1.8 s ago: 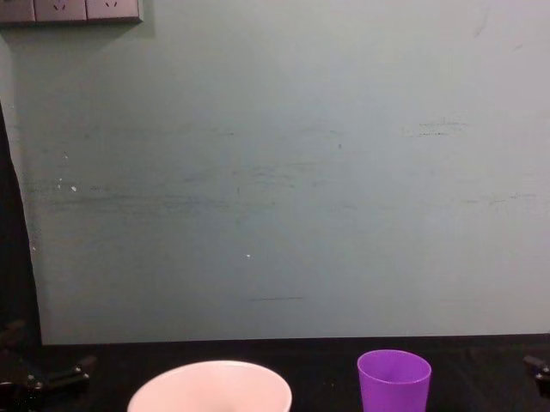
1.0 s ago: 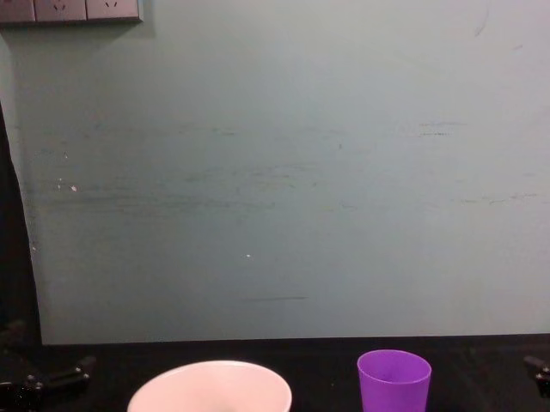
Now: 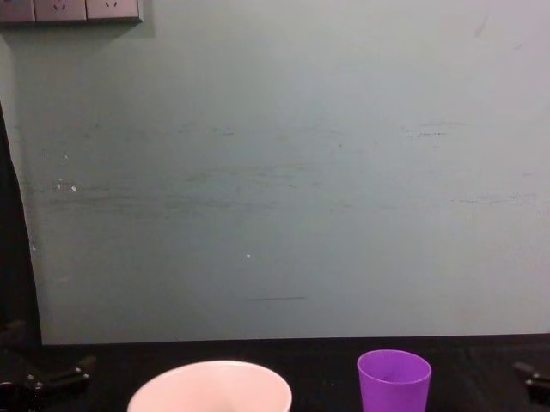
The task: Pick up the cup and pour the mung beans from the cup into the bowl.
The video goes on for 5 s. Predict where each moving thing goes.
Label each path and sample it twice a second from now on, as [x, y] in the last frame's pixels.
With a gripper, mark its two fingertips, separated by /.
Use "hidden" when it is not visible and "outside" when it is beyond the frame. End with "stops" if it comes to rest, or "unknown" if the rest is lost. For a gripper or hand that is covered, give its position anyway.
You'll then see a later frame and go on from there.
purple plastic cup: [393, 405] [393, 405] [387, 404] [381, 403] [377, 403] [377, 403] [379, 401] [386, 393] [397, 378] [416, 340] [421, 321]
robot's right gripper: [519, 372]/outside [455, 410]/[509, 364] outside/[462, 373] outside/[441, 368] [364, 408]/[417, 366] [351, 408]/[404, 373] [344, 403]/[397, 370] [349, 401]/[390, 376] [369, 373]/[409, 352] [387, 325]/[429, 309] [390, 309]/[433, 293]

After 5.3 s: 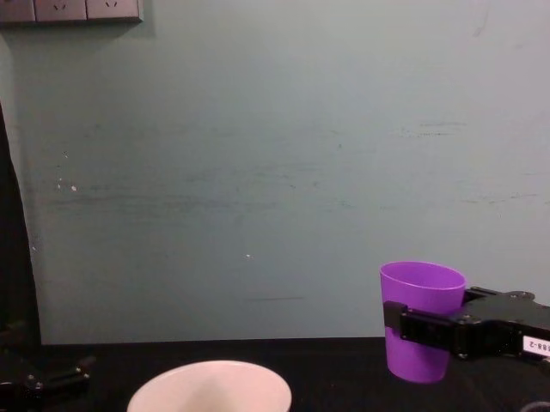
purple plastic cup: [421, 321] [421, 321] [421, 322] [421, 322] [421, 322] [421, 322] [421, 322] [421, 322] [421, 322] [409, 319] [366, 312]
robot's right gripper: [390, 309]/[433, 293] [390, 310]/[432, 294] [389, 310]/[432, 294] [389, 310]/[432, 294] [389, 310]/[432, 294] [389, 310]/[432, 294] [389, 310]/[432, 294] [389, 310]/[432, 294] [389, 310]/[432, 294] [389, 310]/[432, 294] [336, 303]/[378, 283]

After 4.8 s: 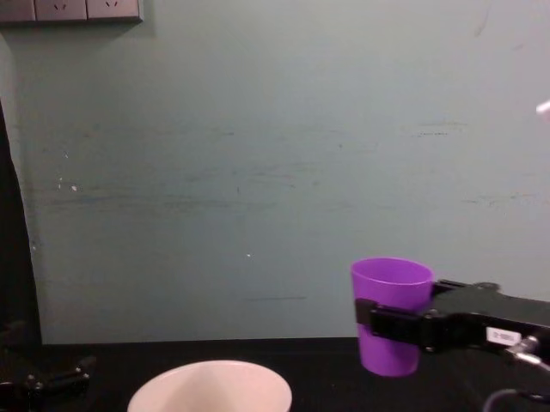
purple plastic cup: [391, 316] [329, 306] [297, 304] [277, 311] [262, 316] [253, 320] [255, 312] [255, 323] [247, 330] [243, 334] [243, 335]
robot's right gripper: [359, 306]/[401, 287] [300, 304]/[342, 277] [270, 317]/[306, 275] [255, 339]/[280, 282] [247, 351]/[262, 289] [242, 361]/[248, 296] [245, 352]/[245, 288] [244, 358]/[239, 294] [240, 369]/[229, 304] [240, 372]/[226, 308] [239, 372]/[224, 308]

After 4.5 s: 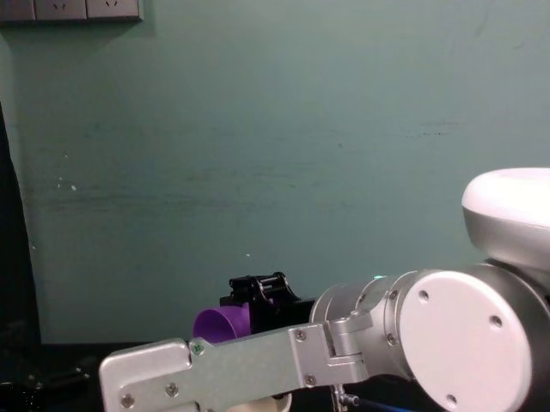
purple plastic cup: [243, 334] [243, 335] [243, 335] [243, 335] [243, 334] [243, 333] [243, 331] [244, 326] [244, 321] [247, 306] [244, 298]
robot's right gripper: [240, 372]/[226, 308] [239, 372]/[224, 308] [240, 374]/[224, 311] [243, 375]/[225, 312] [242, 375]/[222, 313] [242, 372]/[220, 311] [245, 369]/[221, 309] [247, 365]/[221, 306] [249, 358]/[220, 301] [258, 343]/[223, 291] [254, 333]/[213, 287]

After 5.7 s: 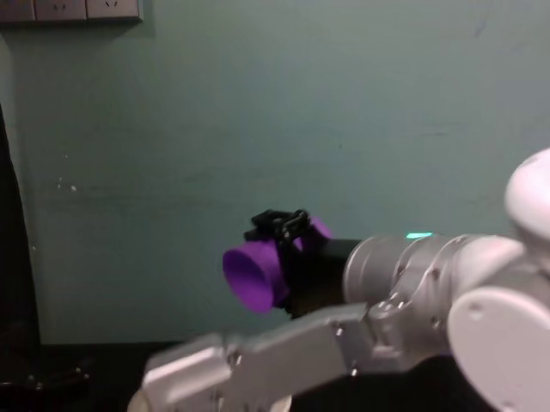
purple plastic cup: [275, 262] [306, 248] [308, 257] [359, 284] [368, 316] [372, 347] [370, 376] [366, 392] [367, 400] [368, 406] [368, 406]
robot's right gripper: [276, 298]/[253, 240] [294, 279]/[292, 216] [296, 288]/[310, 227] [339, 307]/[371, 257] [344, 325]/[385, 292] [351, 340]/[393, 320] [344, 370]/[384, 349] [340, 389]/[380, 365] [337, 400]/[381, 372] [335, 379]/[390, 346] [360, 302]/[420, 278]

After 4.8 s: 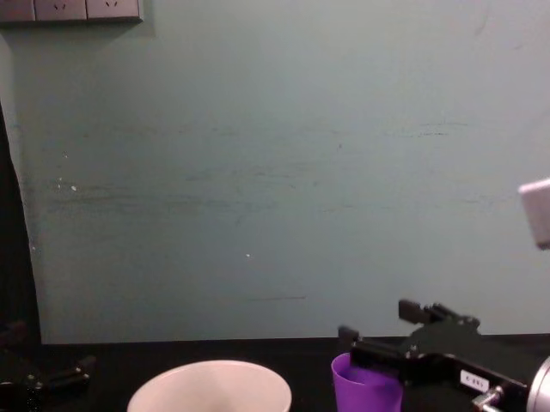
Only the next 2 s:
robot's right gripper: [344, 336]/[401, 308] [415, 272]/[483, 255] [440, 340]/[507, 320] [442, 350]/[509, 327] [442, 349]/[509, 327]

